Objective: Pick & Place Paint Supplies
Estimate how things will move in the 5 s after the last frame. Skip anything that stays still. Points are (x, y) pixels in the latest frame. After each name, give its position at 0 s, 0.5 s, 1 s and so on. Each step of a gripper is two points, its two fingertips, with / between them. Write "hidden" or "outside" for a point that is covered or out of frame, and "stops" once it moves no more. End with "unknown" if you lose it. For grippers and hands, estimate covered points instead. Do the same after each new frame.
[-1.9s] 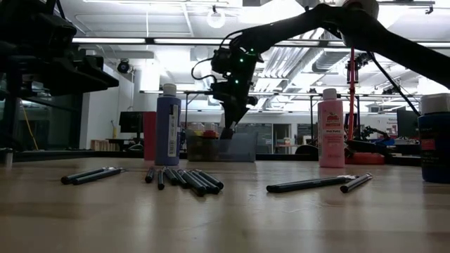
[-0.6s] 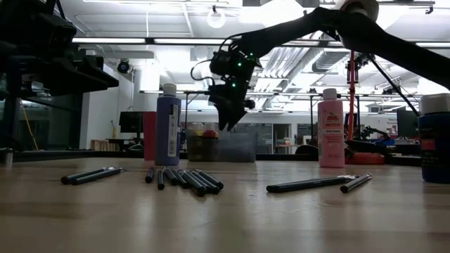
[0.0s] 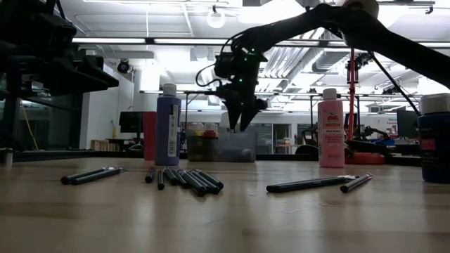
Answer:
black paint bottle with white cap: (235, 154) (235, 154) (235, 154) (236, 154) (236, 154) (234, 130) (232, 106) (229, 85) (225, 78) (217, 69) (203, 64)
robot's left gripper: (118, 85)/(107, 87) (118, 85)/(108, 87) (118, 85)/(107, 87) (118, 85)/(107, 87) (118, 85)/(107, 87) (118, 85)/(108, 87) (118, 85)/(108, 87) (118, 85)/(107, 87) (118, 85)/(107, 87) (119, 84)/(110, 87) (126, 67)/(119, 68)
robot's right gripper: (232, 127)/(241, 129) (237, 140)/(246, 142) (240, 147)/(249, 147) (238, 151)/(246, 151) (238, 151)/(244, 152) (242, 139)/(247, 140) (243, 104)/(248, 108) (233, 78)/(236, 86) (227, 67)/(230, 77) (223, 59)/(227, 70) (197, 48)/(203, 60)

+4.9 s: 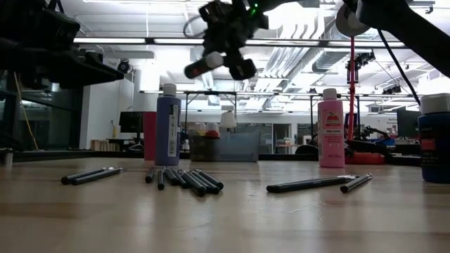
black paint bottle with white cap: (204, 65) (201, 60) (199, 55) (197, 52) (194, 52) (191, 53) (199, 36) hidden hidden hidden hidden
robot's left gripper: (124, 76)/(116, 77) (128, 38)/(123, 37) (167, 39)/(159, 34) (181, 50)/(168, 37) (185, 49)/(173, 37) (182, 46)/(176, 41) (193, 42)/(190, 39) outside outside outside outside
robot's right gripper: (204, 53)/(210, 64) (195, 37)/(201, 49) (201, 35)/(205, 48) (198, 38)/(201, 49) (196, 37)/(199, 48) (195, 36)/(198, 47) (229, 14)/(233, 26) outside outside outside outside

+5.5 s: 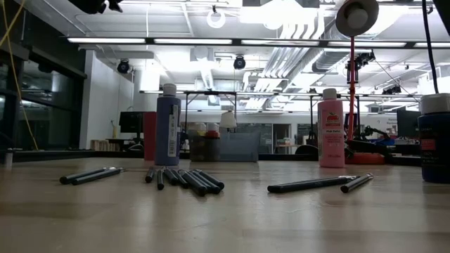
black paint bottle with white cap: hidden hidden hidden hidden hidden hidden hidden (224, 21) (223, 40) (222, 71) (223, 94)
robot's left gripper: outside outside outside outside outside outside outside outside (186, 18)/(186, 9) (183, 17)/(182, 9) (183, 17)/(182, 9)
robot's right gripper: outside outside outside outside outside outside outside outside (214, 33)/(219, 35) (214, 60)/(219, 62) (220, 91)/(225, 92)

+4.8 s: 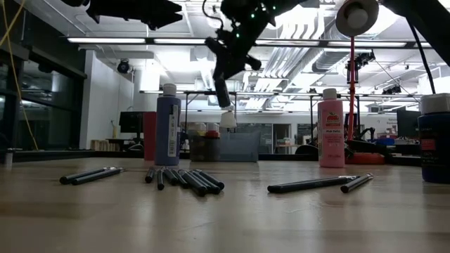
black paint bottle with white cap: (221, 89) (226, 102) (231, 115) (239, 113) (240, 113) (233, 122) (230, 129) (226, 137) (225, 140) stops
robot's left gripper: (183, 17)/(182, 9) (182, 19)/(182, 10) (182, 19)/(182, 11) (182, 20)/(183, 12) (182, 20)/(183, 12) (182, 24)/(182, 16) (182, 26)/(181, 17) (182, 28)/(181, 19) (182, 29)/(181, 19) (179, 37)/(175, 25) (160, 39)/(155, 29)
robot's right gripper: (215, 77)/(221, 79) (219, 98)/(224, 99) (224, 106)/(230, 106) (225, 96)/(230, 97) (233, 86)/(238, 89) (230, 106)/(234, 108) (225, 112)/(228, 114) (219, 119)/(222, 120) (220, 124)/(222, 124) (220, 124)/(224, 125) (224, 110)/(230, 111)

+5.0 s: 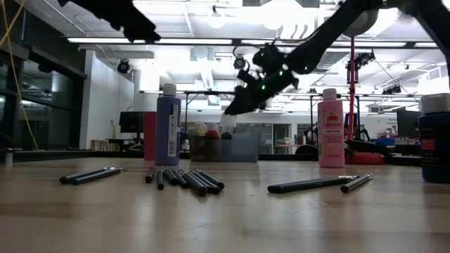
robot's left gripper: (160, 39)/(155, 29) (125, 67)/(120, 59) (118, 90)/(110, 85) (116, 101)/(106, 96) (117, 101)/(106, 97) (117, 101)/(107, 98) (117, 101)/(107, 98) (117, 102)/(106, 99) stops
robot's right gripper: (224, 110)/(230, 111) (252, 65)/(259, 71) (319, 43)/(331, 55) (378, 46)/(404, 53) (416, 66)/(441, 71) (447, 75)/outside outside outside outside outside/(438, 107) outside/(438, 102)

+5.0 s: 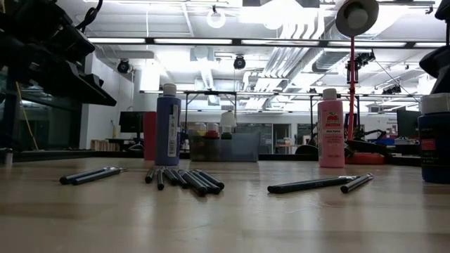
dark blue paint bottle with red label: (439, 138) (439, 138) (439, 138) (389, 109) (338, 80) (293, 62) (268, 90) (244, 117) (225, 139) stops
robot's right gripper: outside/(438, 102) outside/(435, 109) (449, 108)/(419, 113) (440, 109)/(424, 112) (383, 68)/(375, 72) (286, 35)/(287, 39) (234, 72)/(238, 74) (224, 113)/(229, 114) (220, 121)/(225, 122) (223, 123)/(229, 124) (220, 116)/(228, 119)

